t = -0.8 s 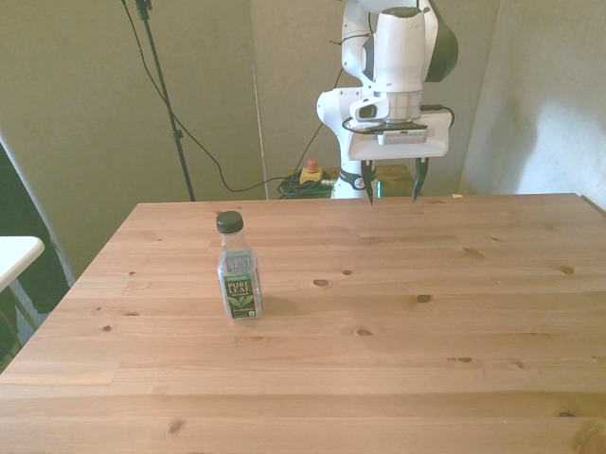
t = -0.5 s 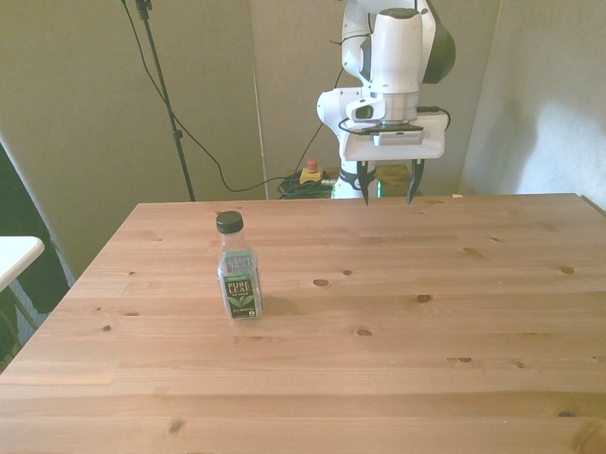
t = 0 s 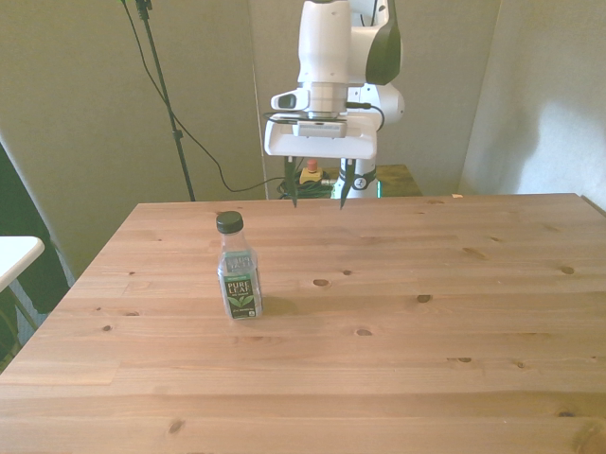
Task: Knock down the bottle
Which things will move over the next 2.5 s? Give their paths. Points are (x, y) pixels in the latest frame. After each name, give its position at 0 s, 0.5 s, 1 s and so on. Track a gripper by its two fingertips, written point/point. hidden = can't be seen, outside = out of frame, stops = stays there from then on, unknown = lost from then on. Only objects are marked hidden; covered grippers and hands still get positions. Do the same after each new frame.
robot gripper: (295, 208)/(341, 210) (259, 207)/(307, 210) (249, 211)/(282, 213) (239, 215)/(256, 216) (228, 219)/(231, 219) (230, 238)/(233, 238)

